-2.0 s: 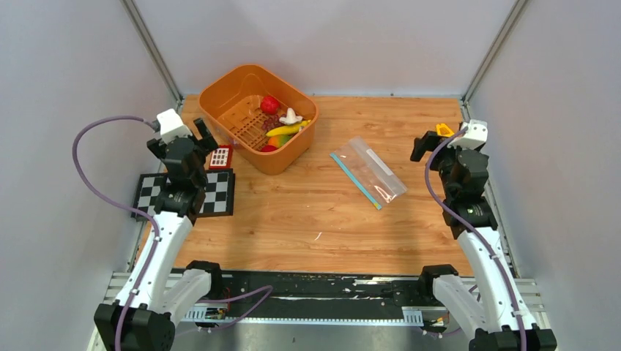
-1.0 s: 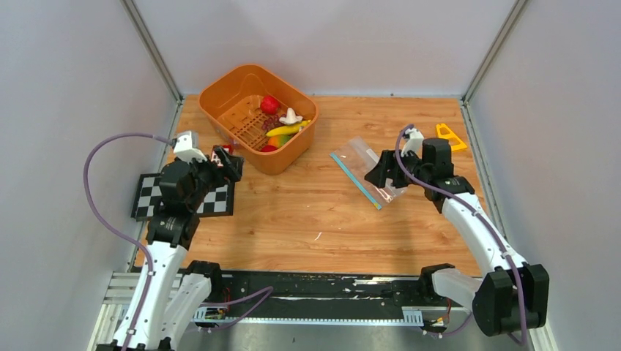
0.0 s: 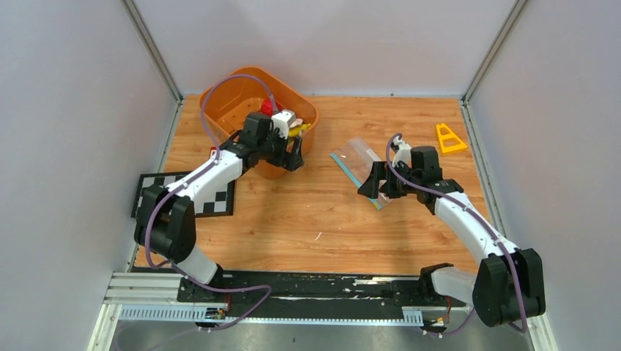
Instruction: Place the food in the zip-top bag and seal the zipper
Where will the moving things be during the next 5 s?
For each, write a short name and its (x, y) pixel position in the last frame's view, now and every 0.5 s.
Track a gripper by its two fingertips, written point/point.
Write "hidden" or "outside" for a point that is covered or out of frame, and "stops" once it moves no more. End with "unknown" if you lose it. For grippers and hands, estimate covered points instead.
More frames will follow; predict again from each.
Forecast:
orange basket of toy food: (259, 120) (263, 136) stops
robot's left gripper: (284, 156)/(304, 164) (291, 176)/(308, 188) (292, 180)/(307, 192) (283, 169)/(303, 182) (275, 169)/(296, 180) (275, 167)/(296, 177) (278, 169)/(298, 179) (298, 175)/(316, 190) (315, 184)/(331, 204) stops
robot's right gripper: (359, 190)/(379, 189) (357, 193)/(376, 192) (358, 187)/(375, 185) (350, 178)/(363, 173) (340, 169)/(353, 162) (346, 164)/(348, 163) (349, 163)/(350, 162) (360, 159)/(371, 156) (370, 195)/(383, 194) (371, 200)/(379, 199) (374, 199)/(378, 199)

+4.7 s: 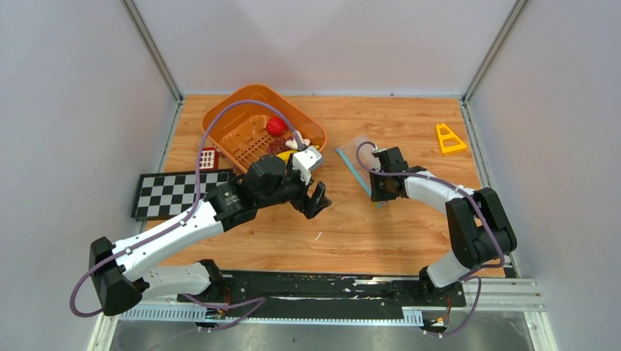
clear zip-top bag with blue zipper: (373, 171) (380, 172) (383, 176) (381, 179) (382, 179) (381, 180) (374, 184) (364, 193) (359, 199) stops
robot's left gripper: (315, 183)/(331, 202) (315, 184)/(331, 203) (316, 184)/(333, 203) (327, 198)/(343, 215) (327, 195)/(344, 212) (326, 194)/(343, 211) (325, 194)/(343, 211) (322, 190)/(338, 201) (313, 170)/(330, 176) (326, 171)/(342, 173) (329, 164)/(343, 165)
robot's right gripper: (372, 198)/(378, 197) (376, 199)/(379, 198) (372, 199)/(374, 199) (367, 210)/(372, 210) (363, 190)/(378, 188) (370, 188)/(373, 187) (362, 199)/(363, 199) (358, 199)/(358, 199) (354, 203)/(355, 203) stops

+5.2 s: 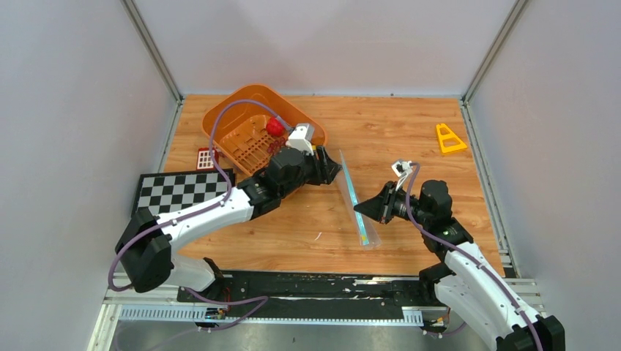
robot's left gripper: (328, 165)/(341, 166) (330, 165)/(343, 166) (331, 166)/(344, 167) (336, 168)/(348, 170) (340, 173)/(351, 175) (334, 167)/(344, 168) (331, 165)/(341, 166) (334, 167)/(344, 168) (337, 169)/(345, 170) (344, 173)/(351, 173) (349, 177)/(356, 178)

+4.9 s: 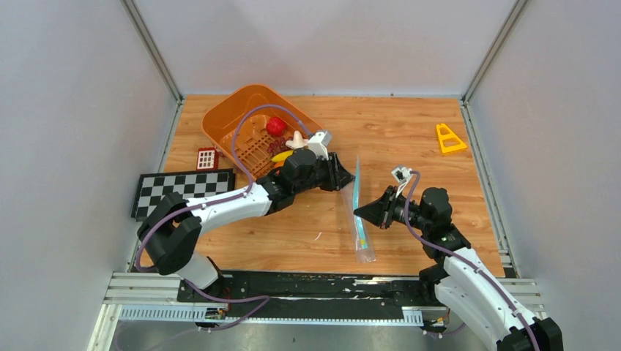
clear zip-top bag with blue zipper: (358, 211) (360, 213) (359, 213) (359, 214) (359, 223) (362, 227) (363, 226) (360, 213) (354, 207) (353, 206) (348, 203)
robot's left gripper: (348, 177)/(355, 178) (355, 184)/(359, 185) (358, 187)/(358, 187) (359, 190)/(359, 190) (356, 197)/(356, 197) (353, 212)/(353, 212) (344, 220)/(347, 222) (337, 205)/(346, 209) (333, 196)/(344, 209) (344, 211)/(350, 223) (350, 223)/(350, 223)
robot's right gripper: (354, 210)/(354, 210) (354, 210)/(354, 210) (354, 212)/(354, 211) (354, 213)/(354, 212) (355, 212)/(359, 209) (371, 212)/(384, 216) (376, 220)/(385, 223) (372, 207)/(372, 207) (359, 199)/(360, 198) stops

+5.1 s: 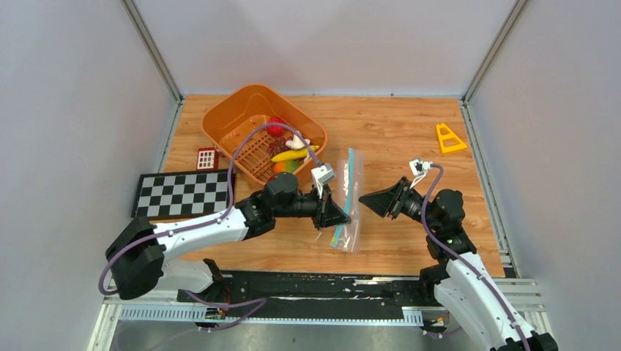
robot's left gripper: (350, 220)/(350, 220) (342, 213)/(342, 213) (335, 213)/(335, 213) stops
robot's right gripper: (360, 196)/(363, 194) (371, 180)/(380, 178) (358, 177)/(370, 177) (348, 168)/(360, 169) (347, 165)/(358, 166) (351, 166)/(356, 166) (355, 169)/(357, 169) (347, 166)/(356, 167) (344, 165)/(351, 165) (350, 168)/(354, 168) (352, 170)/(354, 170)

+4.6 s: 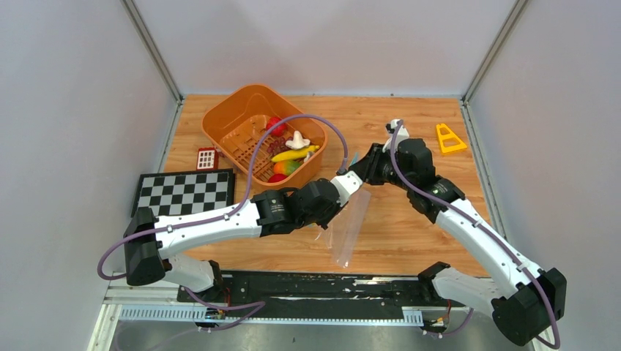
clear zip-top bag with blue zipper: (347, 211) (343, 207) (339, 202) (337, 198) (335, 193) (338, 192) (339, 191) (337, 190) (335, 192) (329, 194) (323, 196)
robot's left gripper: (335, 208)/(335, 208) (334, 207)/(334, 207) (330, 203)/(330, 203) (323, 198)/(323, 198) (317, 192)/(317, 192) (316, 191)/(316, 191) (315, 190)/(315, 190) stops

